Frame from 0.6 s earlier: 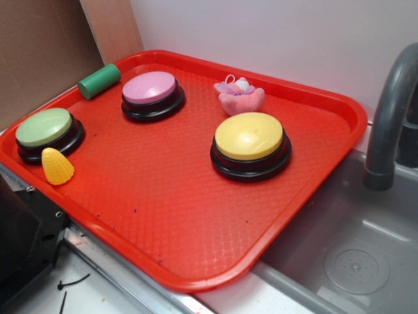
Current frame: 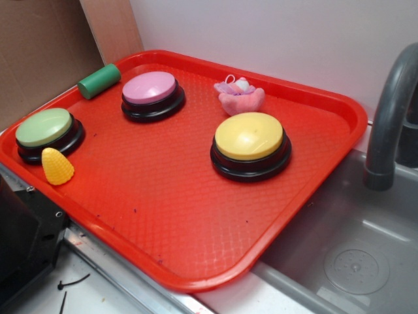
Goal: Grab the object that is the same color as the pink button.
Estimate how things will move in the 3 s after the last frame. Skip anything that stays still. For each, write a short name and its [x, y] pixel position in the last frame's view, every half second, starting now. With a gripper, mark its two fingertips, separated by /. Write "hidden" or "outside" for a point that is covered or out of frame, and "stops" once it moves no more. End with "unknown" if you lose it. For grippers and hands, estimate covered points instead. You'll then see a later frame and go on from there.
pink plush toy: [240, 98] [240, 98] [240, 98] [244, 98] [243, 98] [231, 91] [212, 64]
robot's right gripper: outside [86, 9]/[137, 1] [183, 55]/[234, 41] [228, 95]/[275, 87] [238, 106]/[280, 100] [231, 93]/[261, 92] [176, 37]/[202, 37]

